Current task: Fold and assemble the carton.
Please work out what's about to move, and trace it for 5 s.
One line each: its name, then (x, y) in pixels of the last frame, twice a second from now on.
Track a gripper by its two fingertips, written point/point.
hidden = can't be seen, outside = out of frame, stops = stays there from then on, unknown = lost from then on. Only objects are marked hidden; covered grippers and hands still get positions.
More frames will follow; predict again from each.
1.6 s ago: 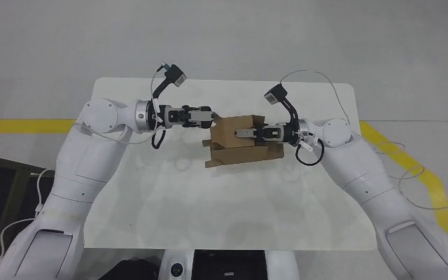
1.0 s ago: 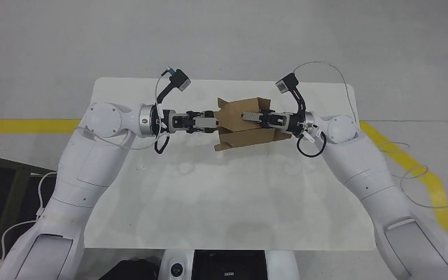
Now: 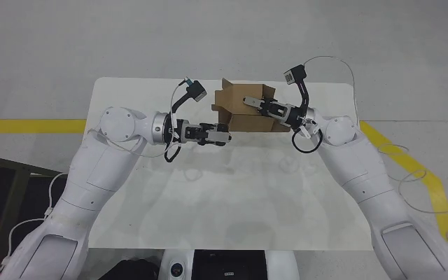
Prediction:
brown cardboard carton: (249, 109) (247, 111) (246, 113) (247, 117) (252, 125) (255, 129) (260, 126) (259, 125) (255, 128) stops
robot's left gripper: (228, 136)/(229, 138) (232, 135)/(235, 136) (229, 129)/(233, 130) (227, 129)/(229, 130) (211, 119)/(212, 118) (207, 122)/(211, 121) (206, 126)/(216, 126) (209, 131)/(223, 131) (216, 132)/(228, 132) (219, 130)/(231, 130) (220, 128)/(231, 127)
robot's right gripper: (243, 99)/(243, 99) (238, 105)/(238, 105) (237, 108)/(237, 108) (239, 108)/(239, 108) (247, 116)/(246, 116) (250, 126)/(250, 126) (257, 122)/(257, 122) (256, 122)/(256, 122) (250, 126)/(249, 126) (244, 131)/(244, 131) (241, 135)/(241, 135)

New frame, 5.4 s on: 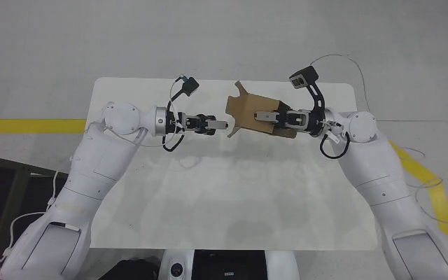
brown cardboard carton: (259, 114) (266, 102) (259, 110) (254, 119) (250, 123) (248, 131) (250, 143) (253, 154) (250, 153) (248, 148) (249, 143)
robot's left gripper: (216, 126)/(227, 125) (221, 135)/(232, 138) (216, 126)/(227, 126) (217, 125)/(228, 124) (221, 127)/(232, 128) (222, 128)/(233, 129) (216, 126)/(226, 127) (202, 121)/(212, 118) (209, 125)/(222, 126) (211, 129)/(224, 132) (215, 133)/(228, 139)
robot's right gripper: (254, 116)/(254, 116) (262, 97)/(262, 97) (253, 111)/(253, 111) (247, 122)/(247, 122) (241, 127)/(241, 127) (240, 128)/(240, 128) (249, 128)/(249, 128) (250, 155)/(250, 155) (241, 165)/(241, 165) (243, 149)/(243, 149) (241, 146)/(241, 146)

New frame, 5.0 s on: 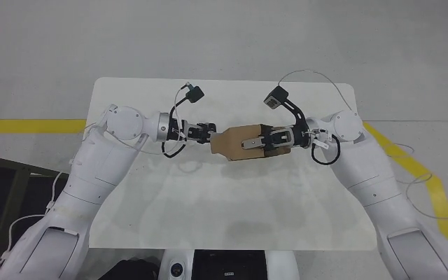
brown cardboard carton: (249, 143) (248, 142) (252, 136) (253, 131) (257, 128) (262, 125) (263, 129) (258, 131) (256, 132) stops
robot's left gripper: (215, 133)/(228, 139) (217, 132)/(230, 137) (213, 130)/(226, 134) (215, 133)/(228, 138) (219, 133)/(232, 139) (215, 130)/(228, 135) (212, 130)/(225, 136) (213, 129)/(228, 132) (210, 127)/(224, 126) (213, 128)/(226, 127) (215, 131)/(228, 131)
robot's right gripper: (241, 146)/(241, 146) (239, 148)/(239, 148) (247, 136)/(247, 136) (247, 133)/(247, 133) (241, 134)/(241, 134) (250, 126)/(250, 126) (253, 130)/(253, 131) (247, 134)/(247, 134) (246, 135)/(246, 135) (242, 136)/(242, 136) (242, 135)/(241, 135)

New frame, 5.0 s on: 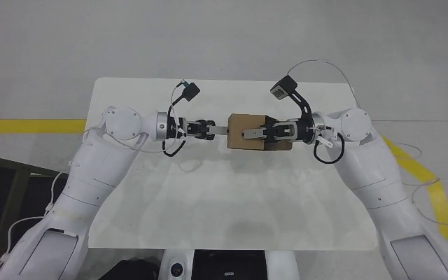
brown cardboard carton: (254, 133) (252, 134) (250, 134) (251, 134) (248, 143) (246, 149) (248, 151) (254, 153) stops
robot's left gripper: (215, 131)/(228, 131) (217, 133)/(229, 133) (221, 133)/(233, 133) (214, 128)/(226, 128) (201, 109)/(215, 132) (193, 107)/(210, 146) (203, 117)/(214, 161) (218, 123)/(227, 168) (219, 124)/(227, 169) (228, 130)/(230, 175) (238, 127)/(241, 170)
robot's right gripper: (242, 135)/(241, 135) (239, 137)/(239, 137) (237, 136)/(237, 136) (242, 134)/(242, 134) (235, 145)/(235, 145) (229, 147)/(231, 151) (236, 142)/(238, 147) (249, 146)/(250, 154) (261, 150)/(265, 154) (275, 157)/(276, 158) (272, 163)/(274, 166)

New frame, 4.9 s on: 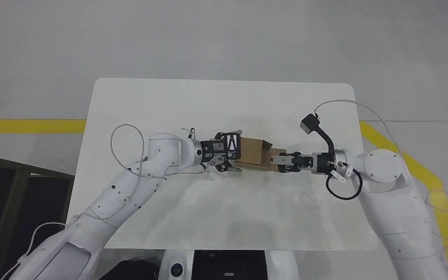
brown cardboard carton: (256, 154) (257, 153) (249, 151) (244, 152) (241, 153) stops
robot's left gripper: (239, 129)/(241, 173) (240, 125)/(244, 167) (236, 127)/(239, 168) (230, 128)/(233, 169) (227, 130)/(229, 172) stops
robot's right gripper: (272, 160)/(274, 162) (263, 167)/(266, 173) (257, 156)/(258, 162) (245, 152)/(247, 157) (240, 152)/(241, 157) (251, 149)/(249, 153) (263, 137)/(260, 143) (253, 148)/(251, 152) (252, 153)/(250, 158) (249, 146)/(245, 154) (244, 144)/(238, 153)

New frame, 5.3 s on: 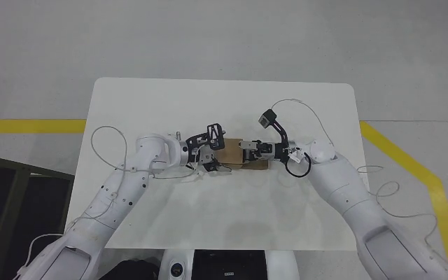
brown cardboard carton: (239, 154) (239, 151) (235, 149) (234, 150) (234, 149) (234, 147) (234, 146) stops
robot's left gripper: (223, 132)/(231, 172) (223, 128)/(233, 168) (216, 125)/(228, 164) (220, 125)/(231, 165) (221, 125)/(233, 165) (216, 123)/(229, 161) stops
robot's right gripper: (241, 144)/(235, 154) (241, 140)/(235, 150) (243, 139)/(237, 150) (238, 139)/(233, 150) (234, 138)/(229, 150) (255, 134)/(248, 144) (267, 144)/(265, 153) (259, 145)/(257, 157) (262, 137)/(254, 150) (263, 138)/(259, 150) (261, 135)/(253, 148)

